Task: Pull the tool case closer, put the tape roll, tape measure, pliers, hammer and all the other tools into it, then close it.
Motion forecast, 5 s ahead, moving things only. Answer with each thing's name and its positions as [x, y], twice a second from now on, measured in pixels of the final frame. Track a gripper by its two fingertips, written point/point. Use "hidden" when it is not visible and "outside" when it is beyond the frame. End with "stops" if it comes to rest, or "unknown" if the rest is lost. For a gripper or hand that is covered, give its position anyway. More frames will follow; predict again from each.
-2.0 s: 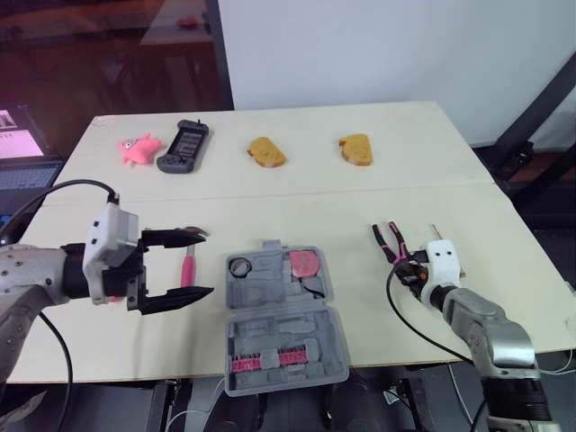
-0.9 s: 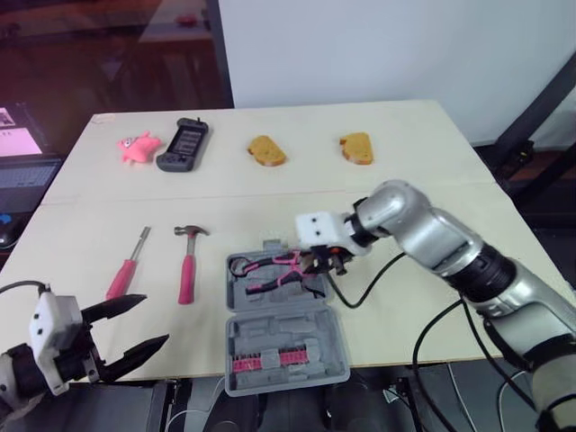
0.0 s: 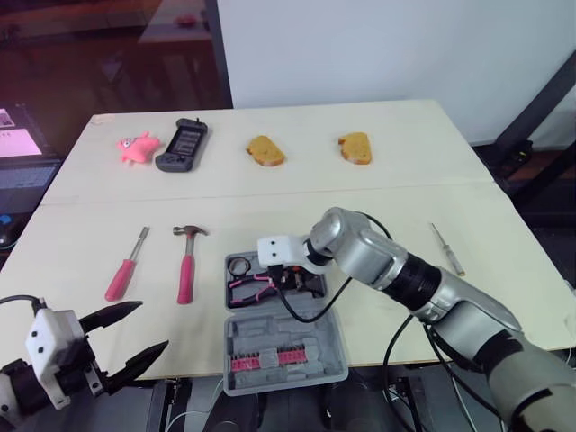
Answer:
left gripper: [142, 303]/[169, 341] [145, 298]/[170, 337] [163, 289]/[186, 330] [180, 283]/[201, 325] [187, 284]/[207, 325] [184, 287]/[204, 326] [172, 290]/[192, 327] [162, 294]/[178, 325] [196, 309]/[202, 323] [224, 316]/[223, 319] [236, 312]/[235, 314]
right gripper: [280, 281]/[279, 290] [277, 283]/[277, 292] [267, 270]/[266, 280] [262, 270]/[261, 278] [264, 280]/[264, 283] [264, 279]/[264, 283] [284, 267]/[284, 270] [326, 248]/[326, 250] [334, 280]/[334, 282] [332, 300]/[333, 303] [322, 301]/[323, 304]

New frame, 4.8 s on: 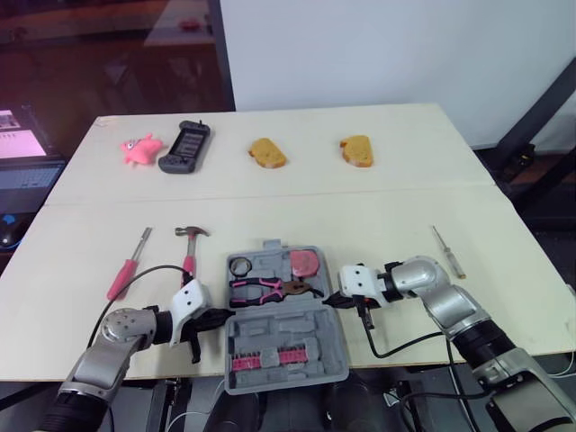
pink and black pliers: [269, 291] [270, 290] [269, 278] [267, 268] [268, 264] [269, 265] stops
grey tool case: [283, 319] [284, 317] [281, 304] [280, 293] [278, 289] [280, 289] stops
black tape roll: [240, 266] [241, 265] [241, 255] [240, 246] [242, 241] [244, 242] stops
pink tape measure: [304, 263] [305, 263] [303, 253] [301, 245] [302, 241] [304, 242] [306, 243] stops
left gripper: [235, 312]/[234, 315] [237, 311]/[236, 313] [236, 298]/[235, 300] [235, 286]/[234, 288] [235, 280]/[234, 283] [237, 281]/[236, 284] [239, 282]/[239, 285] [241, 283]/[240, 285] [241, 281]/[240, 284] [231, 277]/[230, 280] [168, 283]/[177, 283]
right gripper: [322, 301]/[323, 304] [322, 301]/[323, 303] [319, 289]/[320, 292] [316, 279]/[317, 282] [315, 276]/[316, 278] [317, 277]/[318, 279] [319, 278]/[320, 281] [321, 279]/[322, 282] [322, 278]/[323, 281] [326, 279]/[327, 282] [379, 273]/[373, 281]

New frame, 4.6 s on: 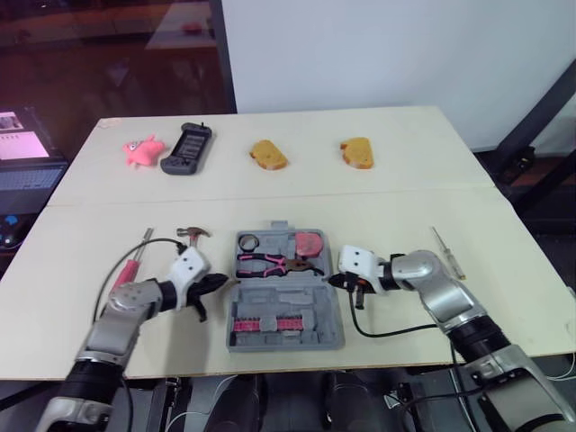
clear tester screwdriver: [450, 256] [450, 255] [450, 255] [450, 255] [452, 255] [453, 256] [451, 255] [452, 254] [451, 253] [447, 251] [434, 246]
left gripper: [229, 276]/[228, 279] [152, 284]/[164, 284] [76, 292]/[101, 289] [0, 300]/[37, 294] [114, 245]/[138, 262] [228, 190]/[238, 230] [230, 209]/[242, 251] [218, 223]/[235, 264] [212, 226]/[233, 267] [210, 224]/[230, 265] [207, 222]/[228, 263]
right gripper: [328, 279]/[328, 282] [392, 271]/[384, 280] [457, 264]/[440, 279] [522, 257]/[495, 277] [517, 268]/[484, 290] [512, 279]/[474, 303] [485, 246]/[453, 270] [444, 240]/[431, 248] [436, 248]/[430, 253] [437, 243]/[434, 248] [426, 234]/[423, 239]

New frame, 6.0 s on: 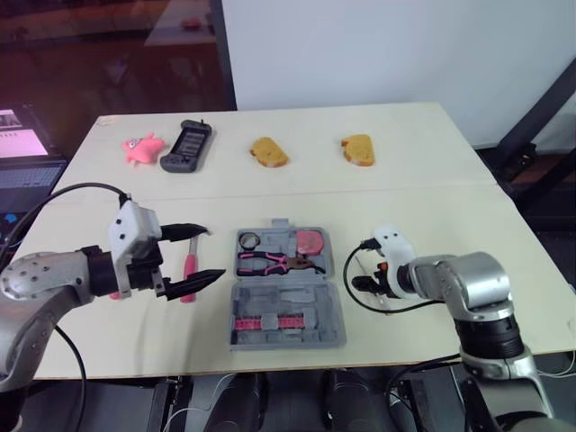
clear tester screwdriver: [375, 288] [376, 290] [375, 289] [376, 288] [376, 288] [376, 287] [381, 282] [387, 277] [385, 273] stops
left gripper: [208, 229]/[226, 270] [205, 224]/[224, 264] [193, 230]/[213, 268] [190, 243]/[210, 281] [186, 255]/[207, 295] [183, 267]/[203, 308] [188, 265]/[208, 305] [192, 262]/[212, 303] [196, 261]/[214, 301] [195, 262]/[213, 302] [193, 255]/[209, 294]
right gripper: [356, 279]/[352, 283] [385, 208]/[364, 235] [383, 266]/[359, 246] [381, 271]/[363, 259] [380, 277]/[367, 271] [379, 283]/[371, 284] [383, 279]/[376, 282] [388, 275]/[382, 279] [385, 269]/[379, 275] [377, 242]/[373, 274] [384, 255]/[371, 284]

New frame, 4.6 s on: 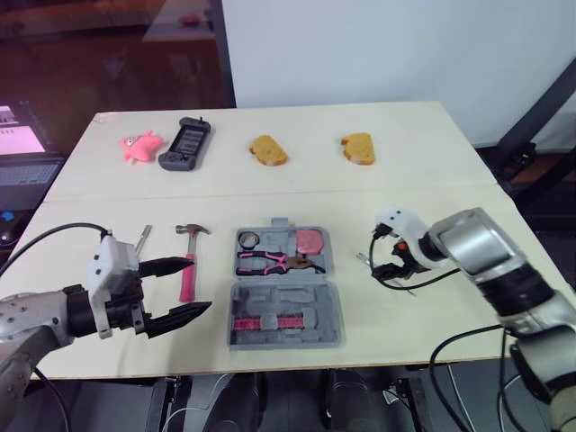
clear tester screwdriver: [383, 272] [381, 271] [382, 271] [381, 266] [362, 262] [321, 276] [294, 284] [276, 287] [267, 289] stops
left gripper: [194, 262]/[212, 302] [193, 254]/[208, 293] [192, 258]/[207, 297] [190, 262]/[206, 302] [181, 272]/[197, 313] [162, 292]/[181, 333] [149, 304]/[172, 345] [141, 312]/[167, 350] [137, 314]/[165, 351] [138, 312]/[166, 349] [142, 311]/[168, 349]
right gripper: [375, 236]/[372, 274] [386, 260]/[371, 287] [384, 266]/[375, 280] [381, 263]/[377, 269] [363, 259]/[360, 266] [321, 273]/[320, 280] [293, 280]/[293, 290] [275, 284]/[275, 296] [265, 286]/[265, 299] [262, 285]/[261, 299] [260, 281]/[260, 297]

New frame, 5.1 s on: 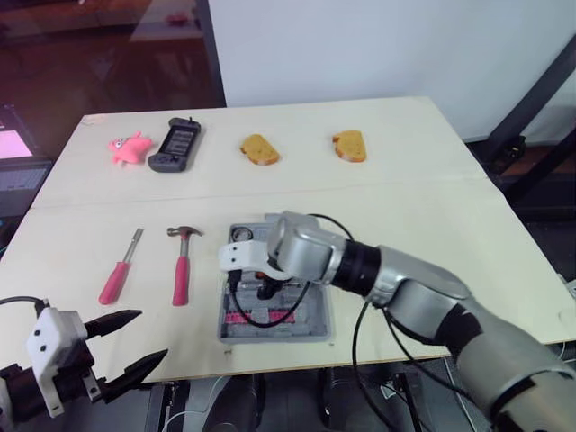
black tape roll: [241, 236] [241, 236] [240, 236] [241, 236] [241, 237] [242, 237] [246, 236] [248, 236] [251, 235] stops
pink tape measure: hidden hidden [301, 238] [301, 238] [301, 239] [302, 239] [305, 239] [308, 239] [311, 239] stops
left gripper: [142, 311]/[168, 349] [140, 302]/[166, 338] [139, 295]/[164, 331] [139, 289]/[163, 325] [139, 282]/[162, 320] [136, 273]/[159, 310] [78, 278]/[107, 304] [4, 308]/[43, 321] [10, 326]/[54, 335] [36, 321]/[85, 322] [86, 278]/[128, 278]
right gripper: [260, 281]/[259, 296] [251, 255]/[250, 280] [239, 269]/[239, 274] [243, 255]/[243, 259] [246, 240]/[246, 244] [270, 232]/[270, 236] [368, 236]/[362, 251] [400, 221]/[388, 252] [350, 201]/[347, 238] [308, 191]/[319, 237] [299, 187]/[306, 233]

